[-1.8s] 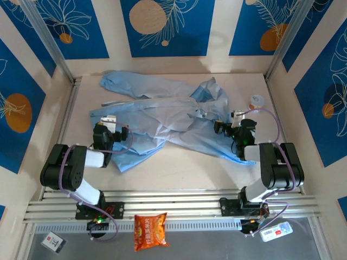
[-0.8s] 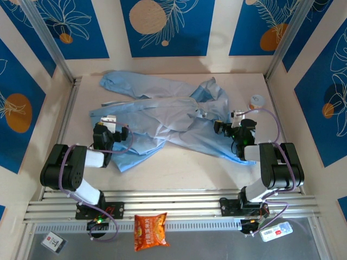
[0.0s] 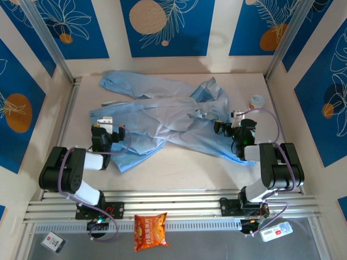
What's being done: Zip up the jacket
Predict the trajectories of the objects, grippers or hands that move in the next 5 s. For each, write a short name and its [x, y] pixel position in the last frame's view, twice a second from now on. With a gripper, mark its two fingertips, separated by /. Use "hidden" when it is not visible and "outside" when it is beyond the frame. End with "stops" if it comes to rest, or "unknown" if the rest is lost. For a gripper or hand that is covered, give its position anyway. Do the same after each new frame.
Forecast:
blue gradient hooded jacket: [166, 119] [166, 119] [166, 120] [161, 118] [156, 117] [155, 116] [156, 116] [157, 116] [156, 116] [157, 116] [163, 119]
robot's left gripper: [101, 124]/[120, 125] [94, 119]/[113, 115] [109, 146]/[121, 143] [131, 157]/[141, 155] [142, 146]/[155, 145] [114, 135]/[126, 130] [143, 157]/[155, 155] [116, 131]/[130, 126] [104, 147]/[118, 142] [115, 150]/[115, 150] [142, 164]/[142, 164]
robot's right gripper: [218, 121]/[235, 120] [200, 114]/[217, 110] [187, 127]/[201, 128] [171, 105]/[180, 107] [165, 103]/[174, 104] [159, 129]/[167, 131] [166, 116]/[168, 116] [180, 120]/[182, 120] [169, 126]/[179, 127] [178, 124]/[178, 124] [189, 118]/[189, 118]

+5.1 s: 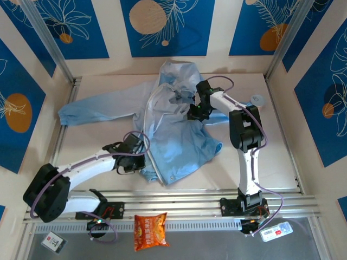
robot's left gripper: [142, 165]/[142, 165] [125, 145]/[135, 142] [133, 146]/[142, 143] [133, 133]/[142, 130] [133, 142]/[142, 139] [129, 153]/[138, 149] [130, 161]/[138, 157] [136, 162]/[136, 162] [136, 156]/[136, 156] [138, 158]/[138, 158] [145, 156]/[145, 156]
robot's right gripper: [189, 120]/[192, 120] [179, 113]/[189, 113] [167, 110]/[178, 109] [182, 122]/[194, 121] [165, 100]/[176, 99] [180, 96]/[181, 96] [186, 94]/[194, 92] [175, 119]/[185, 116] [162, 162]/[174, 160] [161, 169]/[164, 169] [179, 154]/[179, 154]

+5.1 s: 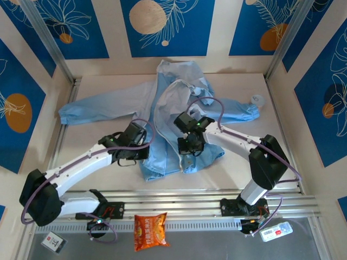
robot's left gripper: [146, 153]/[146, 153] [173, 157]/[178, 158] [163, 146]/[171, 146] [157, 164]/[160, 164] [157, 166]/[160, 165] [157, 166]/[160, 165] [157, 166]/[160, 165] [155, 167]/[159, 166] [154, 168]/[157, 168] [153, 169]/[157, 168] [151, 167]/[155, 167]
robot's right gripper: [185, 152]/[185, 152] [187, 152]/[192, 152] [188, 147]/[193, 148] [174, 156]/[180, 157] [171, 157]/[176, 158] [172, 156]/[177, 157] [168, 161]/[176, 162] [162, 155]/[171, 158] [169, 160]/[175, 161] [163, 162]/[172, 165] [162, 151]/[162, 151]

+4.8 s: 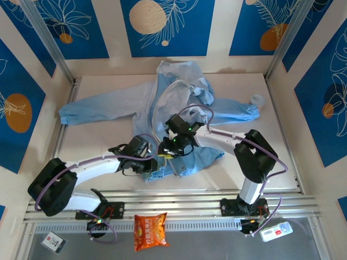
robot's left gripper: [153, 169]/[156, 168] [145, 162]/[152, 160] [142, 166]/[151, 164] [146, 154]/[152, 149] [148, 160]/[151, 156] [152, 159]/[155, 154] [155, 157]/[155, 157] [154, 160]/[154, 160] [155, 164]/[156, 161] [155, 163]/[157, 161] [156, 161]/[156, 161]
robot's right gripper: [160, 155]/[164, 156] [162, 152]/[163, 152] [160, 158]/[160, 158] [156, 149]/[156, 149] [159, 155]/[159, 155] [156, 153]/[156, 153] [154, 151]/[157, 153] [156, 152]/[158, 153] [156, 152]/[156, 152] [155, 152]/[155, 152] [155, 151]/[158, 153]

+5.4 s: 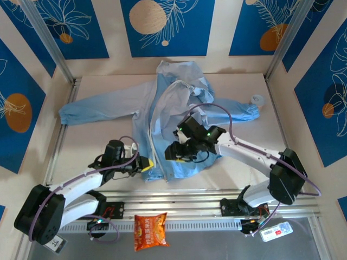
robot's left gripper: [152, 164]/[152, 164] [151, 166]/[151, 166] [150, 167]/[150, 167] [149, 168]/[149, 168] [149, 168]/[149, 168] [161, 162]/[161, 162] [166, 161]/[166, 161] [167, 151]/[167, 151] [166, 152]/[166, 152] [158, 144]/[158, 144] [156, 141]/[156, 141]
robot's right gripper: [167, 159]/[175, 160] [168, 174]/[180, 173] [164, 177]/[175, 176] [164, 181]/[173, 180] [171, 174]/[172, 174] [185, 167]/[187, 167] [182, 169]/[184, 169] [178, 155]/[179, 155] [178, 148]/[178, 148] [174, 150]/[175, 149] [173, 144]/[173, 144]

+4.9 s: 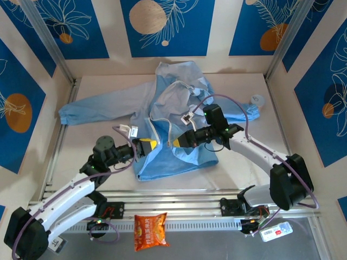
robot's left gripper: [155, 142]/[155, 142] [157, 139]/[157, 139] [158, 140]/[158, 140] [167, 147]/[167, 147] [171, 146]/[171, 146] [170, 145]/[170, 145] [173, 138]/[173, 138] [173, 136]/[173, 136] [176, 138]/[176, 138] [178, 141]/[178, 141] [178, 144]/[178, 144]
robot's right gripper: [174, 144]/[174, 144] [173, 146]/[173, 146] [172, 145]/[172, 145] [172, 146]/[172, 146] [173, 147]/[174, 146] [179, 146]/[179, 146] [186, 141]/[186, 141] stops

